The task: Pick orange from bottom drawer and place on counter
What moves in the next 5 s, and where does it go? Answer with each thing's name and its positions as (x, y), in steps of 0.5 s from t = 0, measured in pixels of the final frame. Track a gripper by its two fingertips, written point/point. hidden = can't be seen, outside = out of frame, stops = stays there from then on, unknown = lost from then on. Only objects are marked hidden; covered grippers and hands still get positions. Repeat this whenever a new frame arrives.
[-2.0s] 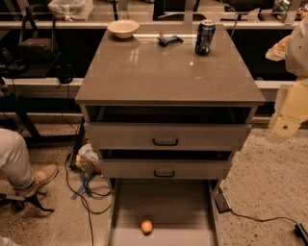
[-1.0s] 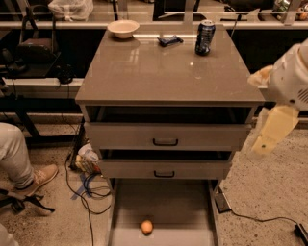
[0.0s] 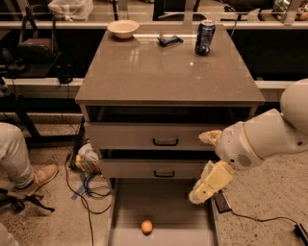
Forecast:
robot gripper: (200, 137)/(192, 199) (196, 143)/(190, 206) (185, 159)/(182, 217) (178, 170)/(177, 224) (177, 175)/(176, 228) (177, 182)/(175, 230) (173, 187)/(170, 231) (171, 187)/(169, 231) (167, 187)/(164, 232) (164, 188)/(162, 232) (161, 191)/(158, 234)

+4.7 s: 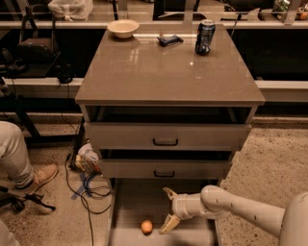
orange: (147, 226) (147, 226) (147, 226) (147, 226) (147, 226) (147, 226) (147, 226) (147, 226) (149, 224) (150, 222) (158, 218)
robot gripper: (164, 189)/(161, 233) (159, 192)/(157, 235) (156, 194)/(154, 237) (153, 196)/(151, 239) (149, 198)/(147, 239) (147, 201)/(144, 241) (146, 204)/(143, 240) (145, 207)/(143, 237) (145, 210)/(144, 233) (146, 212)/(145, 229) (153, 210)/(152, 225)

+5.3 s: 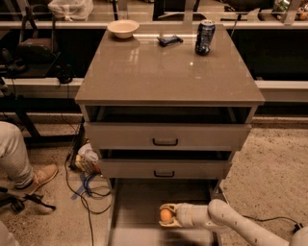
orange: (166, 215) (168, 213) (171, 210) (183, 205) (194, 203) (198, 200) (206, 190) (220, 177) (227, 170) (237, 159) (246, 148)
robot gripper: (161, 207)/(160, 222) (163, 205)/(162, 220) (165, 203)/(164, 218) (177, 196)/(175, 212) (188, 194)/(186, 209) (192, 190)/(189, 206) (202, 180)/(197, 196) (216, 167)/(210, 182) (223, 159)/(216, 174) (232, 148)/(225, 164) (241, 136)/(234, 154)

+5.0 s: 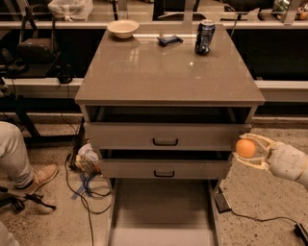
orange: (246, 148) (255, 135) (263, 121) (269, 111) (269, 106) (265, 91) (262, 82) (249, 71) (234, 60) (217, 60) (207, 60)
robot gripper: (241, 136)/(234, 154) (249, 123)/(241, 141) (258, 109)/(249, 128) (263, 98)/(254, 118) (262, 93)/(254, 113) (258, 79)/(251, 98) (255, 71)/(248, 89) (241, 60)/(236, 78) (227, 50)/(222, 67) (210, 51)/(205, 66) (201, 52)/(196, 65)

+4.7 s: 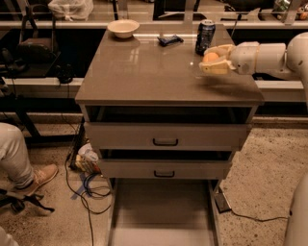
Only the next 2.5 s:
orange: (211, 61) (204, 60) (198, 60) (194, 60) (193, 62) (188, 62)
robot gripper: (205, 52)/(200, 66) (199, 52)/(193, 65) (193, 52)/(187, 64) (190, 52)/(184, 64) (194, 50)/(181, 68) (217, 41)/(195, 70)

